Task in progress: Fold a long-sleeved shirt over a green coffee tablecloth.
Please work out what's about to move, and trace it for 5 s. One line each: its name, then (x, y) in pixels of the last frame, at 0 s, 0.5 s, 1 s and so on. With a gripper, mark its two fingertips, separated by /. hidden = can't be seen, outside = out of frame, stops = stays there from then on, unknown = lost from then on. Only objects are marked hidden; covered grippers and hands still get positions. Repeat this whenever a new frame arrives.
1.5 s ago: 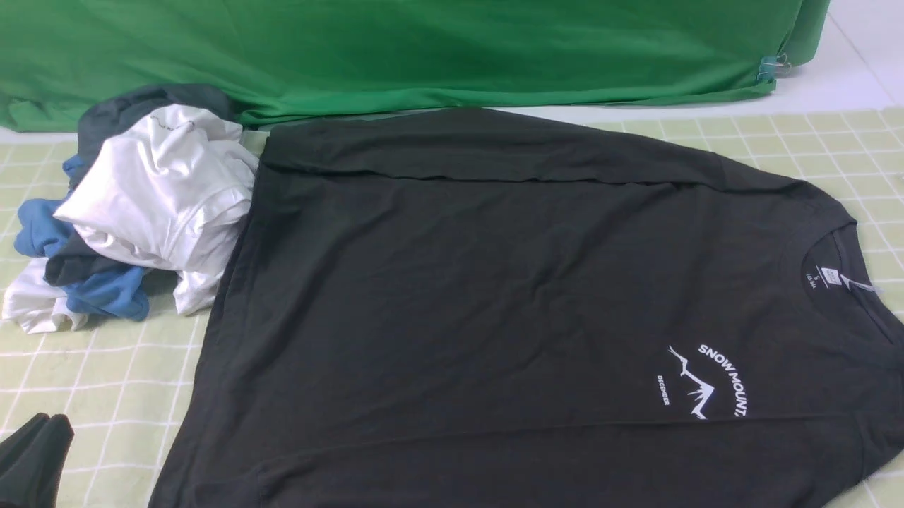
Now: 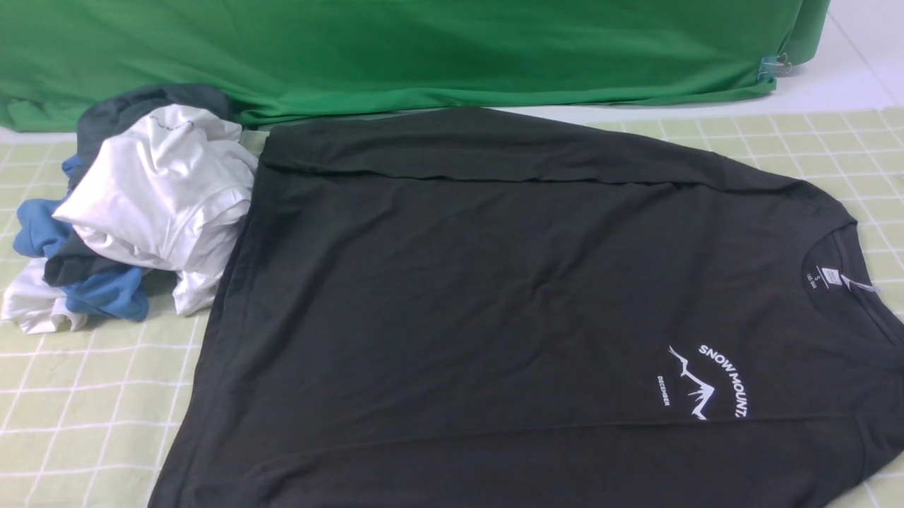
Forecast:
black long-sleeved shirt: (523, 336) (523, 336) (523, 336) (523, 336) (521, 336) (517, 338) (516, 339) (516, 339) (516, 338) (510, 329) (501, 319)
robot's left gripper: outside (144, 336)/(148, 336) (216, 496)/(217, 496) (215, 466)/(267, 484) (220, 489)/(264, 503) outside outside (242, 500)/outside outside (245, 273)/(251, 275) (249, 208)/(254, 210)
robot's right gripper: outside outside outside (732, 388)/(733, 387) (672, 389)/(673, 387) (671, 387)/(672, 386) (671, 387)/(672, 386) (671, 387)/(673, 385) (671, 388)/(673, 385) (679, 403)/(680, 402) (693, 431)/(694, 429)

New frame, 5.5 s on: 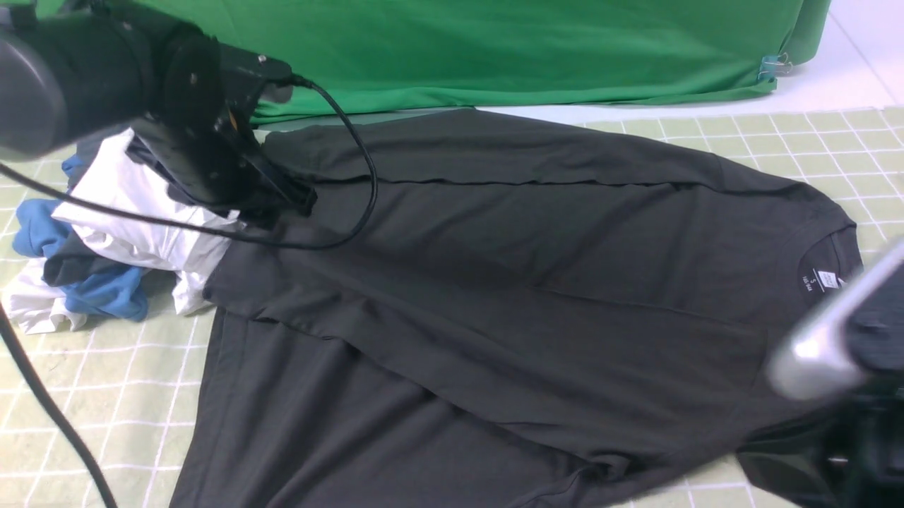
black long-sleeved shirt: (501, 319) (501, 319) (501, 319) (501, 319) (516, 327) stops
robot's left gripper: (235, 205)/(272, 218) (219, 240)/(224, 241) (222, 443)/(222, 443) (229, 483)/(230, 483) (229, 487)/(229, 487) (225, 470)/(226, 470) (273, 183)/(276, 183) (309, 178)/(351, 168) (297, 187)/(339, 169) (329, 159)/(331, 159) (313, 113)/(315, 113)
robot's right gripper: (716, 493)/(722, 485) outside/(647, 479) (564, 491)/(597, 469) (582, 474)/(584, 472) outside outside (686, 496)/(691, 492) (688, 491)/(692, 488) (686, 489)/(692, 484) (685, 487)/(692, 481) (741, 410)/(750, 404)

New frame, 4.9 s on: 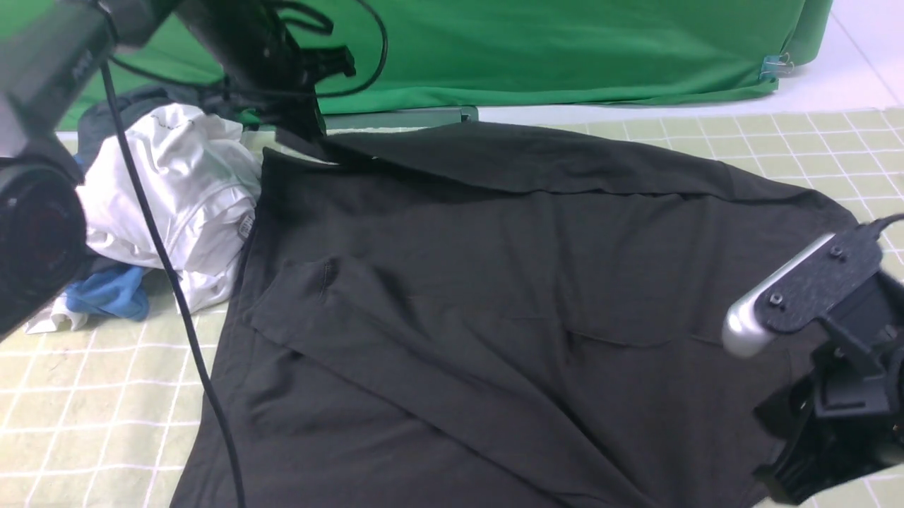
robot's left gripper: (318, 126)/(321, 126) (299, 118)/(301, 118) (281, 301)/(284, 301) (294, 387)/(303, 388) (211, 377)/(281, 391) (216, 346)/(288, 354) (254, 378)/(308, 390) (297, 359)/(300, 360) (263, 329)/(266, 330) (244, 331)/(276, 338) (224, 338)/(278, 352)
robot's right gripper: (732, 423)/(740, 416) (768, 378)/(778, 372) (787, 360)/(797, 355) (780, 362)/(790, 357) (775, 359)/(787, 354) (772, 355)/(784, 349) (771, 356)/(785, 349) (772, 355)/(786, 348) (835, 328)/(850, 323) (758, 218)/(790, 217) (667, 213)/(715, 221)

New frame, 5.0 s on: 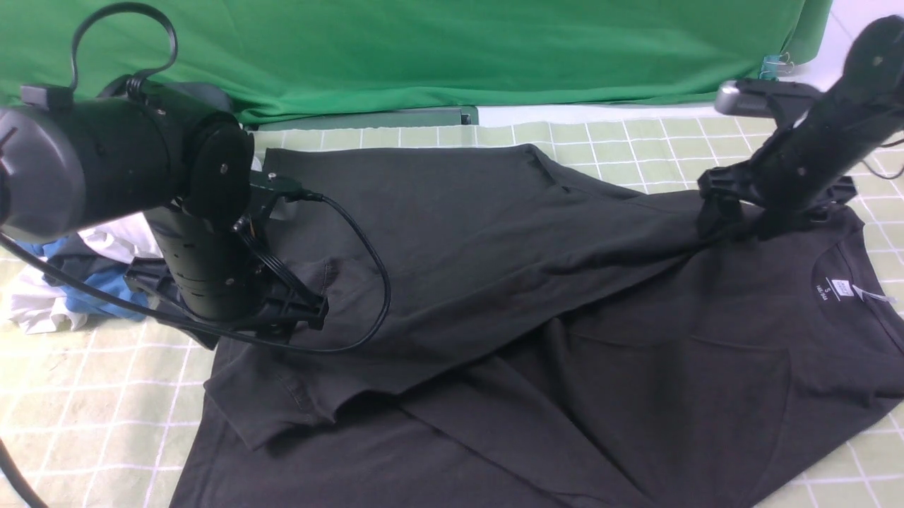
black long-sleeved shirt: (510, 341) (513, 340) (518, 336) (518, 336) (518, 336) (518, 336) (518, 336) (522, 338) (527, 340) stops
robot's left gripper: (224, 338)/(278, 352) (234, 341)/(268, 350) (233, 347)/(263, 355) (203, 313)/(236, 318) (168, 466)/(196, 466) (197, 438)/(236, 437) (202, 438)/(240, 437) (202, 437)/(241, 437) (200, 442)/(238, 442) (200, 441)/(238, 443) outside
robot's right gripper: (667, 213)/(715, 221) (674, 188)/(678, 188) (720, 158)/(723, 159) (738, 143)/(785, 143) (829, 216)/(831, 216) (711, 336)/(765, 327) (709, 355)/(759, 338) (748, 379)/(751, 378) (797, 417)/(802, 415) (818, 408)/(858, 390) (789, 386)/(816, 371)

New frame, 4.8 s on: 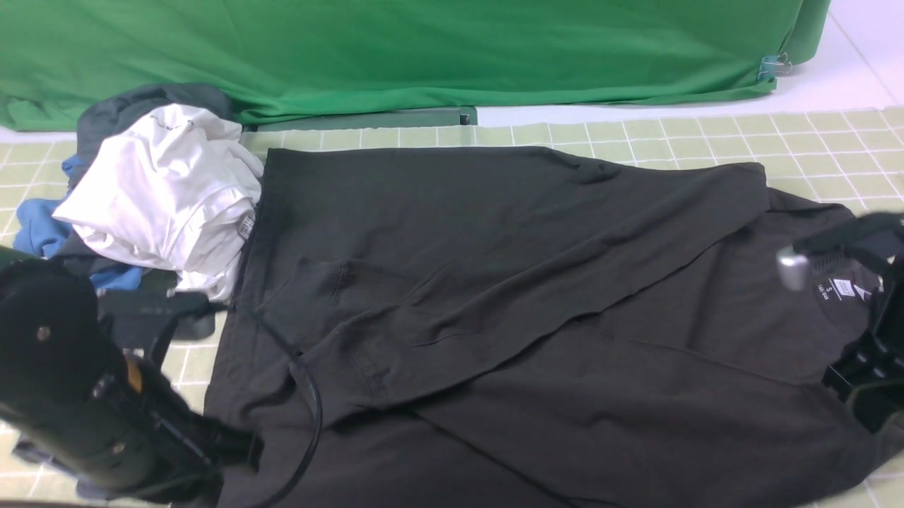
black long-sleeved shirt: (530, 341) (530, 341) (529, 342) (528, 345) (528, 345) (532, 340) (540, 299) (539, 254) (529, 235) (523, 226) (523, 226)
robot's left gripper: (172, 492)/(212, 495) outside outside outside outside outside (230, 313)/(235, 313) (259, 156)/(264, 156) (258, 139)/(261, 139) (249, 134)/(266, 132) (220, 96)/(236, 96)
robot's right gripper: (815, 411)/(847, 398) (755, 387)/(781, 370) (702, 434)/(723, 411) outside outside outside (673, 384)/(676, 381) (624, 200)/(627, 198) (565, 130)/(567, 129) (546, 142)/(570, 131) (649, 60)/(651, 59)

